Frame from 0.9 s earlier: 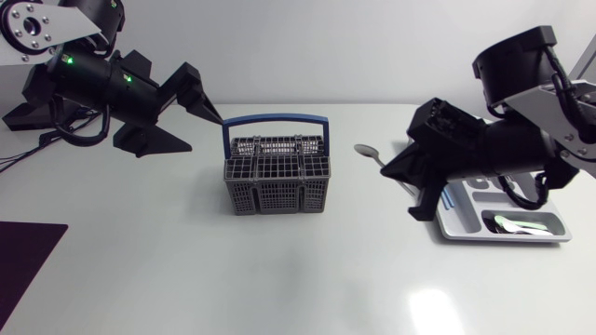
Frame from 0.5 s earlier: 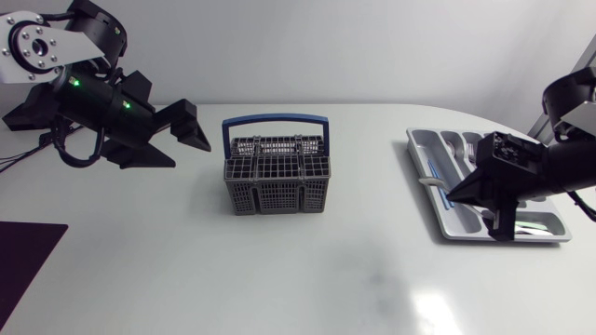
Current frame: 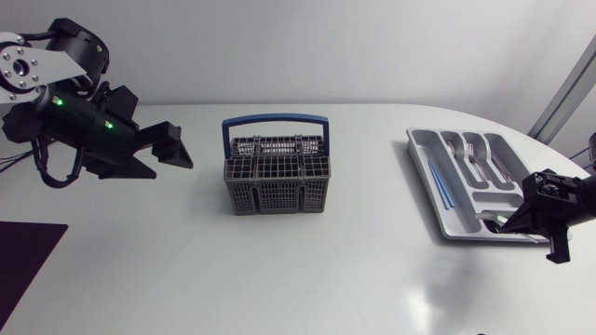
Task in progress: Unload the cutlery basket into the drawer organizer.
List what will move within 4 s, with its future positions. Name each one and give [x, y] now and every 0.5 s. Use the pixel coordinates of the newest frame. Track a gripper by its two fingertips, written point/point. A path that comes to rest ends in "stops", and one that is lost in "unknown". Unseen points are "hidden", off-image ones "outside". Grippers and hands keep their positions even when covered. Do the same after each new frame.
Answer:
metal spoon: [507, 227] [530, 229] [528, 229] stops
robot's left gripper: [155, 182]/[195, 172] [142, 191]/[183, 188] [133, 197]/[176, 202] [124, 195]/[167, 204] [111, 198]/[156, 212] [101, 197]/[147, 211] [90, 190]/[139, 204] [84, 191]/[136, 204] [77, 202]/[131, 209]
robot's right gripper: [501, 232]/[501, 232] [523, 226]/[523, 226] [527, 233]/[526, 225] [524, 219]/[532, 183] [508, 190]/[537, 156] [487, 180]/[530, 150] [510, 163]/[579, 155] [481, 194]/[540, 192] [470, 206]/[524, 205]

